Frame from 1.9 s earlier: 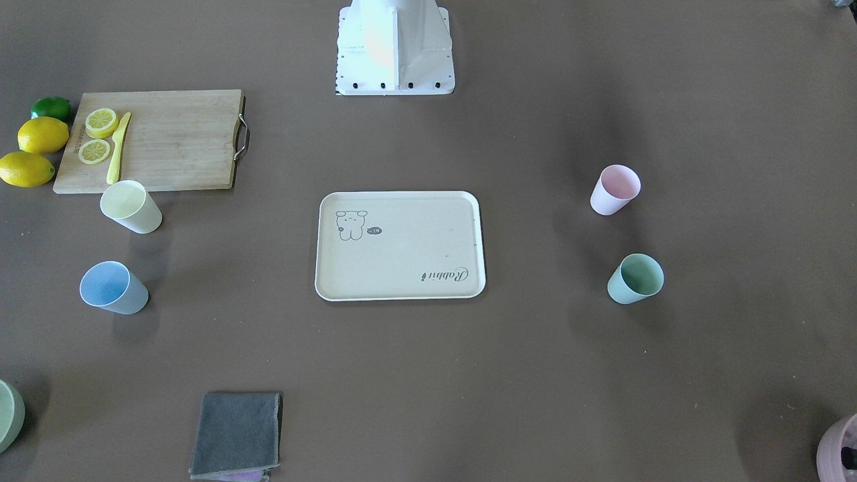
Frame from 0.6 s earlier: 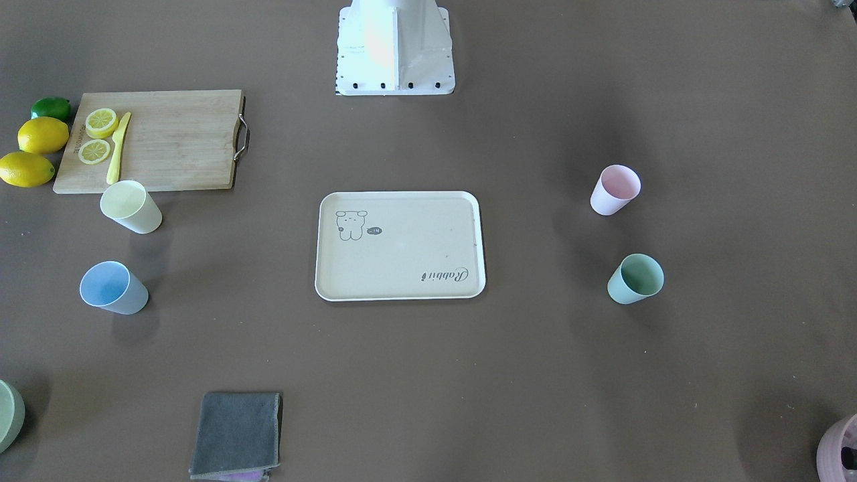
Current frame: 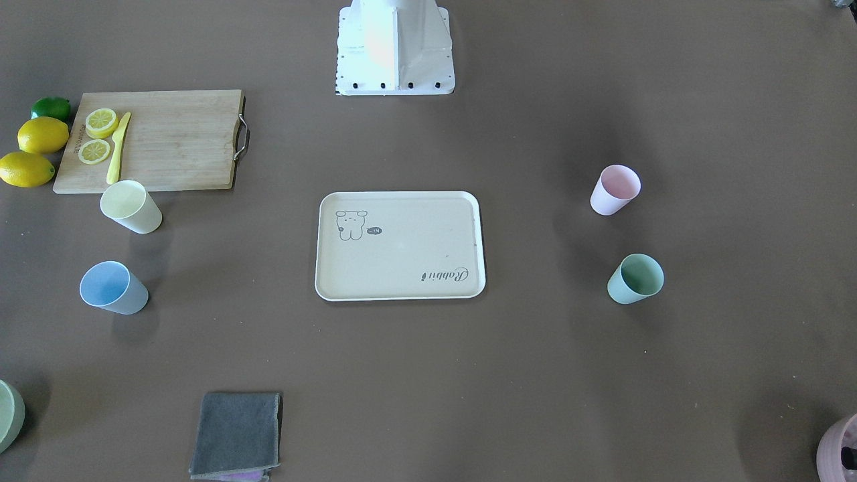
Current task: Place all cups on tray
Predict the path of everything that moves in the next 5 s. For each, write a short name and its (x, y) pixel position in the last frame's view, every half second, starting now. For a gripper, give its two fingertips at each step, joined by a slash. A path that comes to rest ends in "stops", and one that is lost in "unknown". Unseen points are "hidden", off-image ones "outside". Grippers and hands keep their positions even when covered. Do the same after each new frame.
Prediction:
pink cup: (615, 190) (615, 190) (615, 190) (615, 190) (608, 188) (597, 184) (572, 182) (514, 188) (455, 194) stops
robot's left gripper: outside outside/(825, 201) (753, 206)/(708, 195) (682, 200)/(639, 190) (655, 199)/(623, 192) (634, 198)/(632, 197) (585, 193)/(583, 192) (496, 193)/(494, 193) (477, 198)/(475, 198) (476, 210)/(472, 210) (521, 226)/(479, 220)
robot's right gripper: outside outside outside outside outside outside outside outside outside outside (3, 228)/outside

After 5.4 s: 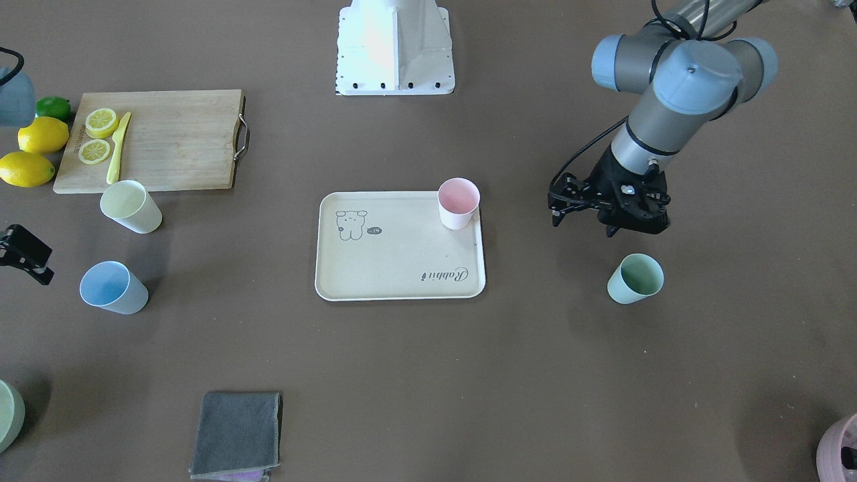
blue cup: (113, 288) (117, 286) (122, 283) (137, 280) (214, 273) (292, 265) (346, 260) stops
green cup: (635, 278) (635, 278) (635, 278) (635, 278) (635, 278) (635, 278) (635, 278) (635, 278) (635, 278) (618, 273) (601, 268)
robot's left gripper: (607, 237)/(558, 226) (638, 237)/(587, 226) (642, 237)/(590, 225) (643, 237)/(592, 226) (652, 240)/(600, 230) (660, 244)/(608, 234) (662, 245)/(609, 236) (683, 259)/(629, 249) (699, 283)/(646, 272) (687, 298)/(638, 286) (645, 287)/(623, 281)
robot's right gripper: (47, 278)/outside (100, 287)/(46, 292) (104, 288)/(72, 290) (114, 278)/(112, 278) (224, 261)/(222, 261) (312, 249)/(311, 249) (339, 250)/(322, 247) (335, 228)/(284, 219) (226, 195)/(167, 188) (162, 183)/(99, 180) (123, 181)/(58, 182)

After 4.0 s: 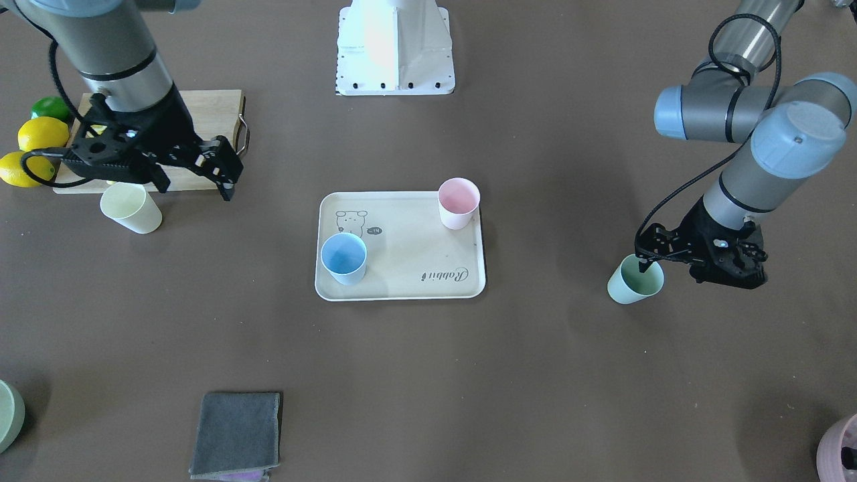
green cup: (635, 278) (618, 273) (601, 268) (578, 264) (521, 263) (463, 262) (455, 262) stops
pale yellow cup: (130, 206) (130, 206) (130, 206) (130, 206) (130, 206) (130, 206) (130, 206) (130, 206) (130, 206) (130, 206) (161, 208)
robot's left gripper: (699, 283)/(646, 272) (687, 298)/(638, 286) (645, 287)/(623, 281) (599, 270)/(597, 270) (512, 255)/(511, 255) (480, 267)/(479, 266) (491, 270)/(465, 264) (573, 278)/(519, 266) (596, 282)/(541, 270) stops
robot's right gripper: (226, 195)/(167, 188) (162, 183)/(99, 180) (123, 181)/(58, 182) (67, 178)/(2, 182) (13, 178)/outside outside outside (40, 197)/outside (98, 206)/(47, 206) (135, 209)/(86, 209) (138, 212)/(106, 212)

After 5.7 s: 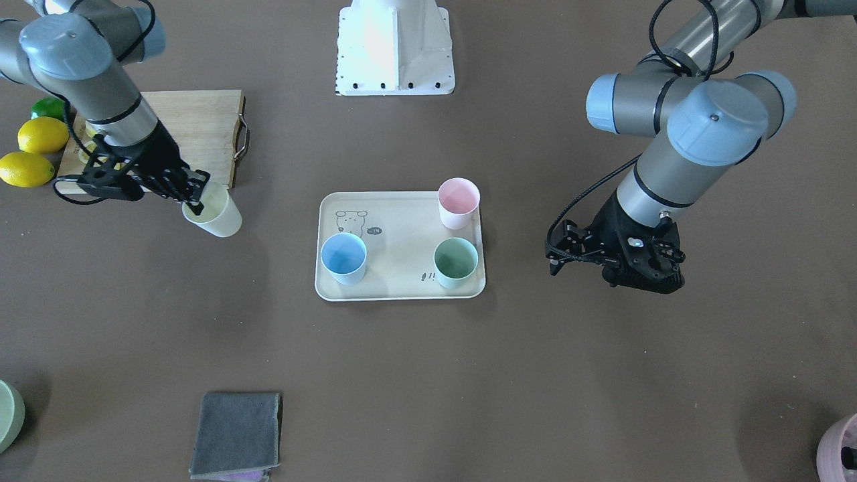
pale yellow cup: (212, 210) (263, 210) (314, 210) (358, 210) stops
robot's left gripper: (611, 286)/(556, 274) (625, 289)/(571, 277) (626, 289)/(572, 277) (627, 289)/(572, 277) (686, 289)/(629, 278) outside/(826, 260) outside outside outside outside outside
robot's right gripper: (201, 211)/(199, 211) (312, 194)/(310, 194) (346, 198)/(344, 198) (343, 214)/(312, 207) (241, 214)/(185, 206) (27, 214)/outside outside outside outside stops

